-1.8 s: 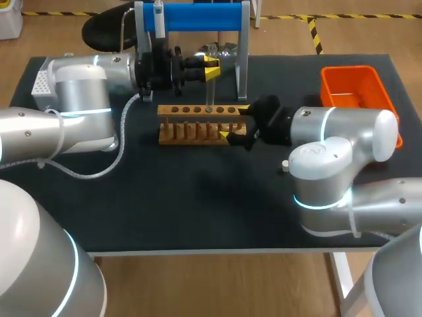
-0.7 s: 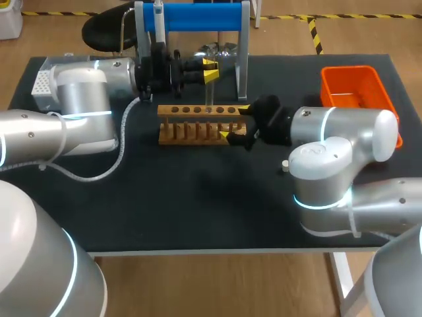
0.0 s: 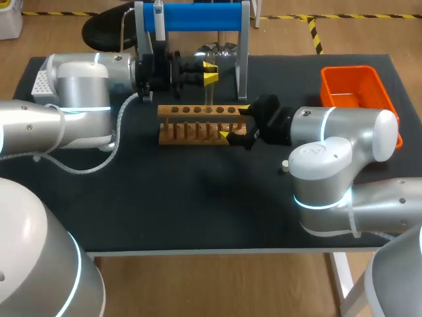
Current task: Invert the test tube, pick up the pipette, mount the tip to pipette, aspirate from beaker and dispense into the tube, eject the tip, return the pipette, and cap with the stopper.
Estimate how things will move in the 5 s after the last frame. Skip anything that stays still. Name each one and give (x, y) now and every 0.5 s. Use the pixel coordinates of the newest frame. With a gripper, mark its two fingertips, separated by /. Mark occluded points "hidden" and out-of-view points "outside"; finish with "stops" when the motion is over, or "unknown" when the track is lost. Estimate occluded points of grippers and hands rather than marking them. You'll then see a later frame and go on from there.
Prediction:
clear glass test tube: (210, 83) (210, 85) (211, 87) (211, 87) (212, 89) (211, 93) (210, 95) (210, 96) (210, 98) stops
robot's left gripper: (218, 69)/(218, 74) (219, 72)/(219, 76) (219, 74)/(220, 79) (219, 73)/(220, 78) (223, 75)/(224, 79) (221, 78)/(222, 83) (218, 78)/(219, 83) (218, 80)/(219, 85) (217, 82)/(218, 87) stops

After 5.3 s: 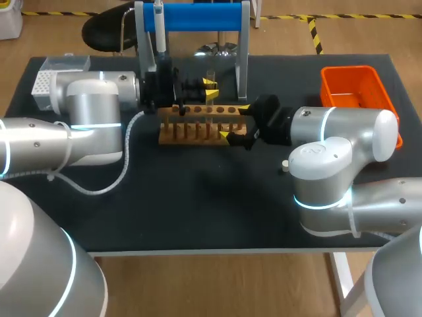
robot's left gripper: (217, 86)/(218, 91) (217, 87)/(218, 92) (217, 85)/(219, 95) (212, 78)/(217, 99) (184, 75)/(193, 93) (169, 76)/(179, 95) (112, 75)/(129, 91) (47, 82)/(75, 92) (46, 75)/(76, 83) (52, 77)/(81, 84) (49, 75)/(79, 82)

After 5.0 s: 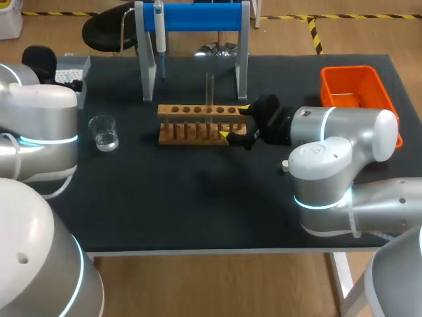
robot's left gripper: (49, 75)/(79, 82) (47, 70)/(76, 76) (49, 69)/(77, 74) (55, 72)/(79, 76) (60, 74)/(75, 76) (58, 73)/(73, 75) (59, 72)/(72, 74) (59, 71)/(72, 73) (60, 71)/(73, 73) (61, 71)/(72, 73) (64, 72)/(71, 73)

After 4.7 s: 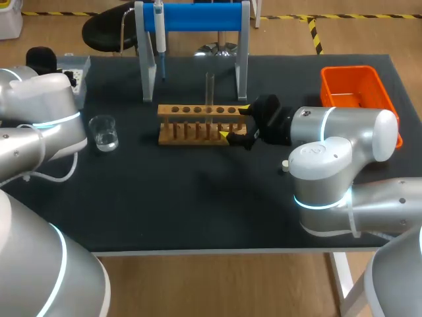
robot's left gripper: (62, 71)/(71, 73) (64, 72)/(71, 73) (65, 72)/(71, 73) (68, 72)/(70, 73) (68, 71)/(70, 71) (68, 70)/(70, 70) (68, 68)/(70, 69) (68, 67)/(70, 67) (68, 64)/(70, 65) (67, 61)/(70, 62) (65, 57)/(68, 58)

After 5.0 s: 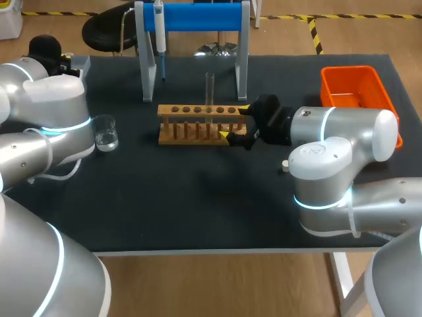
translucent blue pipette tip: hidden hidden hidden hidden (84, 48) (121, 60) (158, 73) (194, 85) (193, 86) (192, 86) (195, 89)
robot's left gripper: (65, 57)/(68, 58) (67, 57)/(69, 58) (74, 44)/(76, 45) (90, 33)/(92, 35) (86, 34)/(88, 35) (122, 39)/(124, 41) (176, 61)/(177, 63) (204, 73)/(205, 76) stops
robot's right gripper: (220, 133)/(236, 112) (220, 133)/(236, 112) (220, 133)/(236, 112) (220, 134)/(236, 112) (220, 134)/(236, 112) (220, 133)/(236, 112) (220, 133)/(236, 112) (220, 133)/(236, 112) (220, 133)/(236, 112) (227, 130)/(242, 106) (231, 136)/(241, 109)

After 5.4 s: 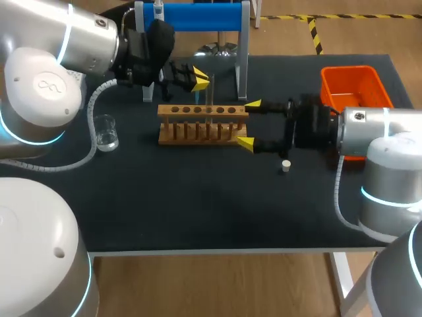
translucent blue pipette tip: (198, 92) (204, 96) (204, 96) (204, 96) (204, 96) (204, 96) (204, 97) (205, 97) (206, 98) (227, 106) (249, 115)
robot's left gripper: (208, 81)/(208, 83) (215, 86)/(215, 88) (215, 86)/(215, 88) (215, 86)/(215, 88) (215, 86)/(215, 88) (215, 86)/(215, 88) (215, 86)/(215, 88) (215, 86)/(215, 88) (214, 84)/(216, 91) (212, 73)/(218, 103) (212, 72)/(218, 103)
robot's right gripper: (235, 139)/(241, 110) (232, 136)/(233, 107) (221, 126)/(218, 98) (208, 119)/(203, 93) (201, 115)/(195, 89) (195, 114)/(190, 91) (192, 108)/(190, 96) (192, 105)/(191, 100) (192, 103)/(191, 101) (210, 111)/(210, 109) (256, 123)/(255, 121)

